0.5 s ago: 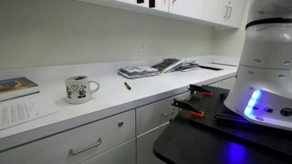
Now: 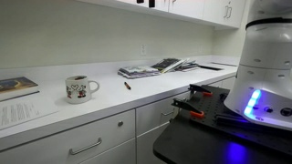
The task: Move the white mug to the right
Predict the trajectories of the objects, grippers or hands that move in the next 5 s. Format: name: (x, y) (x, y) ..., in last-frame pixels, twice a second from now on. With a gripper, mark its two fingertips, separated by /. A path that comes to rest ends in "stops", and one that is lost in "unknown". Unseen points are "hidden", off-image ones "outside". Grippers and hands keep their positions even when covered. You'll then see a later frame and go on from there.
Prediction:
white cartoon mug: (80, 90) (80, 90) (80, 90) (80, 90) (80, 89) (80, 88) (83, 85) (91, 82) (98, 79) (103, 78) (104, 78)
gripper: (150, 7)/(140, 2) (131, 28)/(115, 25) (108, 56)/(89, 58) (96, 73)/(78, 77) (89, 79)/(79, 82) (86, 81)/(84, 82) (93, 75)/(91, 75) (103, 71)/(102, 72) (108, 70)/(106, 70) (110, 73)/(109, 73) (111, 70)/(104, 71)

